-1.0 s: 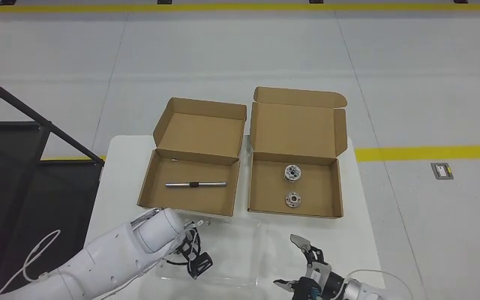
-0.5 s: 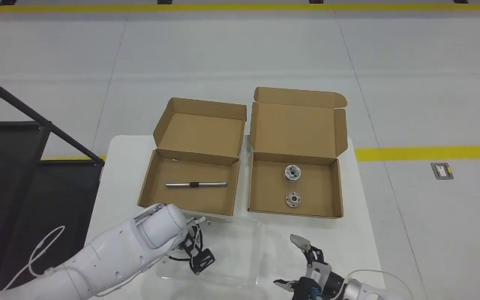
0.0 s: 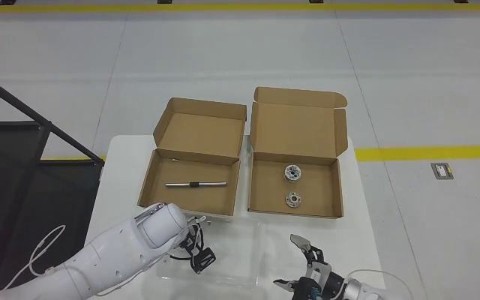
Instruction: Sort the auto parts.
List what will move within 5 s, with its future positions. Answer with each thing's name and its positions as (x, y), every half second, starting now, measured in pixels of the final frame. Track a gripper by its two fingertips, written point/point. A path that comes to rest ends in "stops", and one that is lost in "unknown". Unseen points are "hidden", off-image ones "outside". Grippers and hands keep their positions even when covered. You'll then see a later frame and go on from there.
robot's left gripper: (197, 236)/(187, 243) (195, 237)/(195, 238) (211, 230)/(211, 230) (197, 207)/(197, 208) (187, 208)/(187, 208) (185, 196)/(184, 197) (181, 196)/(181, 197) (187, 182)/(187, 182) (193, 170)/(192, 185) (197, 162)/(196, 178) (199, 165)/(199, 182)

